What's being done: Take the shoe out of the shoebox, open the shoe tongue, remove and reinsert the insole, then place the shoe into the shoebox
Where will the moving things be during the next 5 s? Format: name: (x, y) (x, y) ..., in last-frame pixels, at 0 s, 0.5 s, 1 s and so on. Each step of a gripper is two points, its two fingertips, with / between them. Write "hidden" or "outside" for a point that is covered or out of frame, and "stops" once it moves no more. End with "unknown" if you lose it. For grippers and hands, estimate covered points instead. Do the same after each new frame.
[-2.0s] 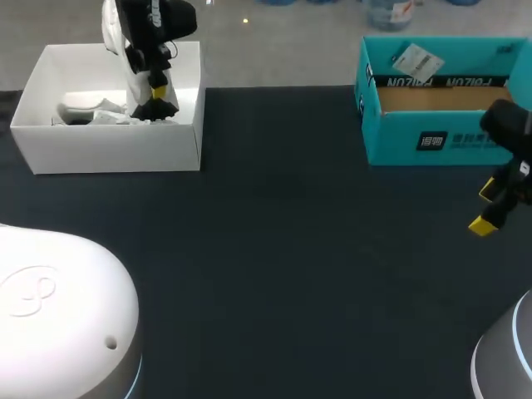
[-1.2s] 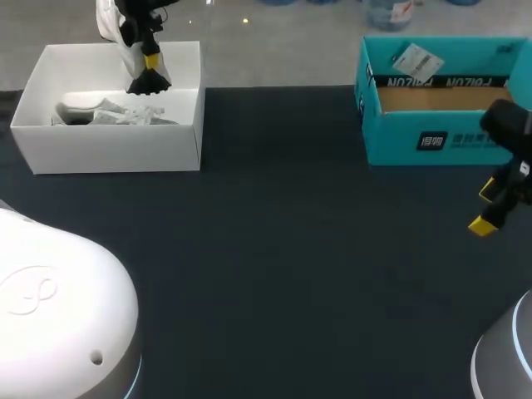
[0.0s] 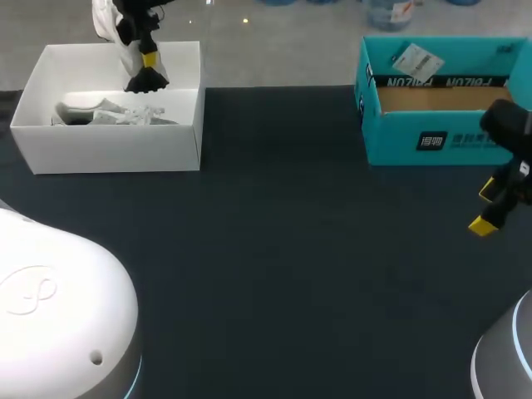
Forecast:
white sneaker with black logo: (131, 38) (138, 45) (140, 44) (141, 41) (142, 42) (143, 45) (137, 49) (127, 53) (123, 57) (126, 63) (127, 73)
robot's left gripper: (147, 63)/(149, 65) (124, 62)/(124, 65) (113, 60)/(110, 61) (89, 50)/(85, 52) (87, 51)/(83, 53) (87, 52)/(83, 53) (76, 53)/(71, 54) (61, 42)/(56, 42) (58, 48)/(53, 48) (62, 51)/(58, 50) (69, 65)/(65, 64)

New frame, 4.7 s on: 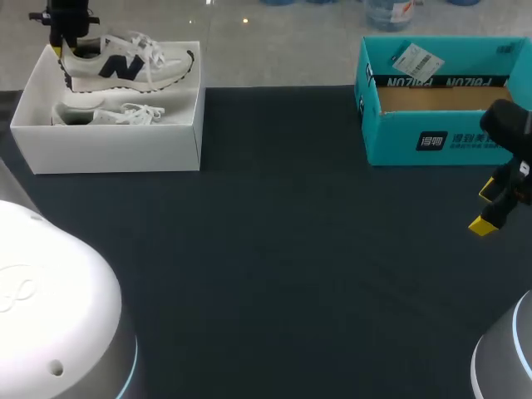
white sneaker with black logo: (126, 65) (128, 79) (130, 92) (127, 96) stops
robot's left gripper: (65, 56)/(60, 56) (71, 71)/(66, 71) (72, 83)/(67, 83) (80, 84)/(58, 83) (83, 62)/(45, 64) (70, 51)/(29, 53) (71, 60)/(29, 61) (63, 87)/(22, 87) (73, 107)/(33, 107) (77, 117)/(39, 118) (72, 120)/(45, 120)

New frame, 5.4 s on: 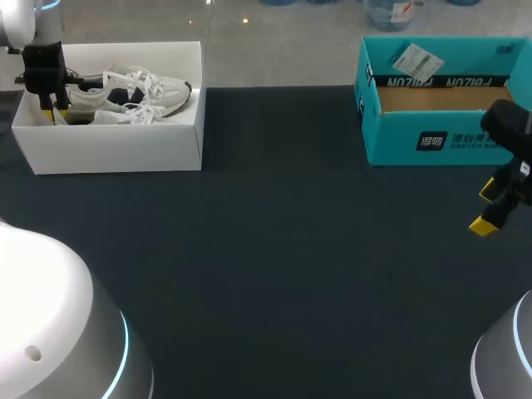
white sneaker with black logo: (119, 128) (112, 100) (105, 72) (96, 14) (96, 7) (102, 18) (131, 56) (166, 111) (180, 140) (184, 151) (236, 192)
robot's left gripper: (61, 120)/(56, 120) (56, 106)/(51, 106) (38, 63)/(32, 63) (24, 10)/(19, 10) (22, 4)/(16, 5) (25, 11)/(19, 12) (51, 54)/(45, 54) (87, 110)/(80, 110) (92, 139)/(85, 139) (91, 141)/(85, 141) (148, 183)/(142, 183)

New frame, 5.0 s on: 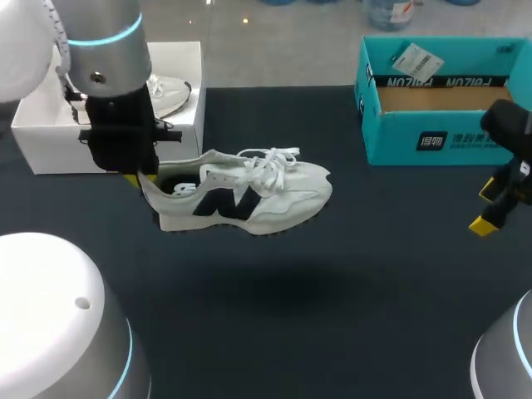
white sneaker with black logo: (236, 192) (254, 200) (255, 204) (272, 235) (287, 265) (289, 282) stops
robot's left gripper: (148, 183)/(142, 183) (168, 202)/(162, 203) (167, 206)/(161, 206) (184, 227)/(177, 228) (209, 262)/(203, 262) (216, 281)/(210, 281) (216, 281)/(206, 282) (225, 263)/(179, 270) (164, 260)/(114, 274) (141, 257)/(94, 281) (130, 266)/(89, 302)

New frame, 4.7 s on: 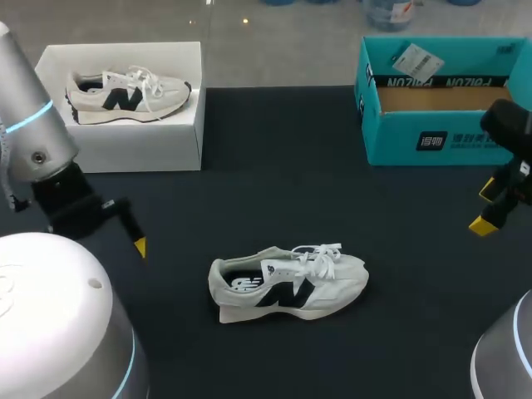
robot's left gripper: (140, 256)/(94, 283) (125, 267)/(87, 308) (112, 264)/(90, 314) (111, 266)/(94, 317) (101, 269)/(87, 319) (110, 279)/(100, 326) (119, 281)/(114, 328) (145, 283)/(143, 329) (169, 283)/(169, 328) (189, 278)/(190, 321) (206, 275)/(208, 318)

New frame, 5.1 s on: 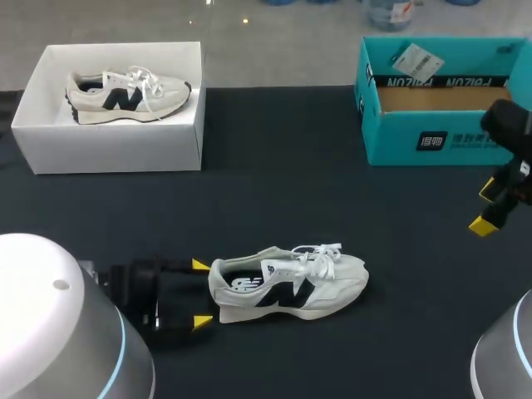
white sneaker with black logo: (288, 284) (288, 284) (291, 283) (294, 283) (296, 283) (297, 283) (299, 283) (301, 283) (300, 284) stops
robot's left gripper: (209, 275)/(211, 317) (217, 270)/(220, 312) (222, 264)/(224, 306) (230, 261)/(232, 303) (231, 261)/(232, 301) (232, 264)/(231, 304) (232, 270)/(231, 310) (236, 267)/(235, 308) (234, 269)/(233, 306) stops

